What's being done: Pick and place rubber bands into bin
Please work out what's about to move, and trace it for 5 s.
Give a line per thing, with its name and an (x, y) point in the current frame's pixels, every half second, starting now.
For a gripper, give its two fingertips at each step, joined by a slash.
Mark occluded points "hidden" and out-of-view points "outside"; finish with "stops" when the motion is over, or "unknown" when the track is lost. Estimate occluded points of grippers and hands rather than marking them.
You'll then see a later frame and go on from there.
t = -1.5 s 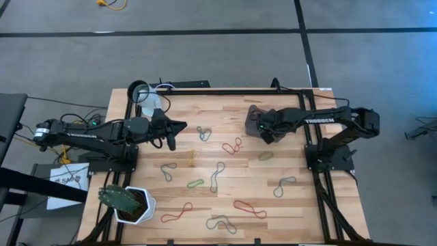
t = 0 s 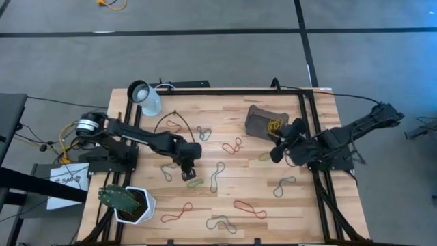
yellow rubber band: hidden hidden hidden hidden (231, 147) (231, 148) (231, 149) (232, 148) (236, 141) (242, 132) (265, 127)
robot's left gripper: (192, 165)/(193, 167) (192, 163)/(192, 164) (192, 164)/(192, 165) (214, 154)/(214, 154) (231, 144)/(231, 144) (228, 147)/(228, 147) (229, 149)/(229, 149) (230, 146)/(230, 146) (230, 146)/(230, 147) (221, 122)/(222, 125) (201, 104)/(203, 107)
robot's right gripper: (268, 133)/(271, 130) (277, 140)/(278, 136) (276, 144)/(277, 140) (274, 145)/(275, 141) (263, 131)/(266, 128) (235, 147)/(236, 142) (227, 148)/(228, 140) (228, 150)/(228, 146) (228, 144)/(228, 144) (235, 135)/(235, 135) (273, 104)/(273, 104)

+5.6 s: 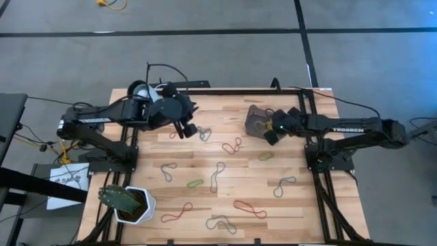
robot's left gripper: (196, 103)/(197, 106) (201, 107)/(202, 110) (200, 107)/(202, 110) (197, 107)/(199, 110) (154, 113)/(156, 115) (172, 125)/(173, 127) (180, 129)/(182, 131) (182, 129)/(184, 130) (182, 124)/(184, 125) (179, 127)/(181, 128) (179, 127)/(181, 128)
robot's right gripper: (273, 124)/(273, 124) (282, 125)/(282, 125) (280, 129)/(282, 127) (276, 127)/(278, 125) (275, 138)/(276, 135) (265, 143)/(265, 140) (265, 137)/(265, 134) (264, 139)/(265, 136) (265, 140)/(265, 138) stops

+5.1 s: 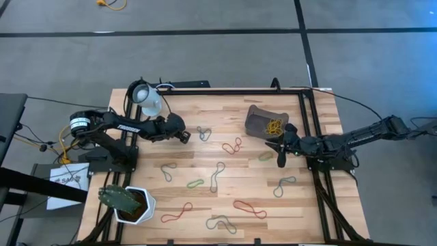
red rubber band: hidden hidden (225, 109) (250, 114) hidden hidden (257, 122) stops
robot's left gripper: (180, 127)/(181, 128) (203, 125)/(203, 125) (226, 105)/(226, 105) (250, 110)/(250, 110) (260, 113)/(260, 113) (255, 115)/(255, 115) (255, 116)/(255, 116) (257, 115)/(257, 115) (254, 115)/(254, 116) (253, 111)/(254, 114) (234, 90)/(234, 95)

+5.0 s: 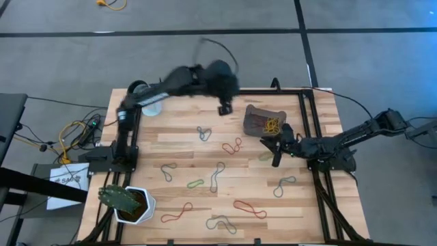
red rubber band: (232, 146) (232, 146) (232, 146) (232, 146) (232, 146) (232, 146) (232, 146) (234, 146) (242, 137) (254, 119) (255, 118)
robot's left gripper: (234, 90)/(234, 95) (204, 106)/(204, 110) (203, 121)/(205, 125) (227, 135)/(228, 139) (236, 143)/(237, 147) (234, 142)/(236, 146) (237, 146)/(238, 149) (237, 146)/(238, 149) (244, 133)/(244, 133) (256, 103)/(256, 103) (255, 108)/(255, 108)
robot's right gripper: (260, 140)/(261, 137) (260, 139)/(260, 137) (264, 147)/(265, 144) (264, 134)/(265, 131) (264, 131)/(266, 129) (264, 132)/(265, 130) (263, 133)/(265, 130) (264, 132)/(265, 130) (263, 133)/(265, 130) (264, 132)/(265, 130) (266, 130)/(267, 128)

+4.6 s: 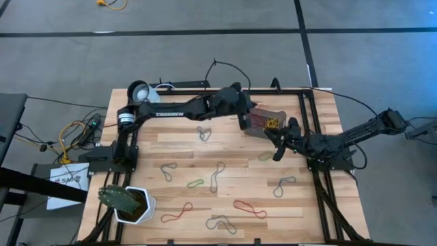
robot's left gripper: (256, 105)/(256, 105) (253, 109)/(253, 109) (249, 115)/(249, 115) (252, 120)/(252, 120) (252, 120)/(253, 121) (255, 108)/(255, 111) (222, 99)/(222, 102) (186, 120)/(187, 123) (185, 144)/(185, 147) stops
robot's right gripper: (265, 131)/(266, 128) (267, 130)/(268, 127) (266, 130)/(268, 127) (267, 130)/(268, 127) (266, 130)/(268, 127) (267, 131)/(268, 129) (282, 140)/(282, 137) (288, 145)/(288, 142) (266, 155)/(267, 152) (246, 180)/(246, 176) (252, 202)/(252, 199)

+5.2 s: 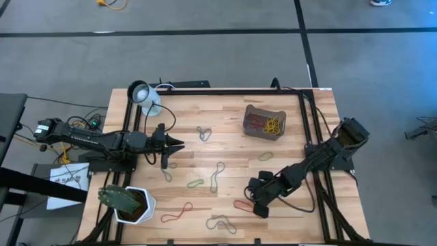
red rubber band: (250, 209) (250, 209) (250, 209) (249, 208) hidden hidden hidden hidden hidden hidden (255, 124)
robot's left gripper: (184, 143)/(185, 146) (184, 144)/(185, 147) (184, 144)/(184, 147) (184, 144)/(185, 147) (184, 144)/(184, 147) (184, 144)/(185, 147) (183, 139)/(184, 142) (183, 138)/(184, 141) (183, 138)/(184, 141) (189, 151)/(189, 155) (195, 179)/(194, 182)
robot's right gripper: (251, 201)/(252, 199) (250, 206)/(251, 203) (249, 205)/(250, 202) (248, 211)/(249, 208) (249, 205)/(249, 204) (267, 132)/(267, 132) (262, 112)/(262, 112) (252, 125)/(252, 124) (249, 122)/(251, 119) (244, 125)/(245, 121) (258, 137)/(260, 133)

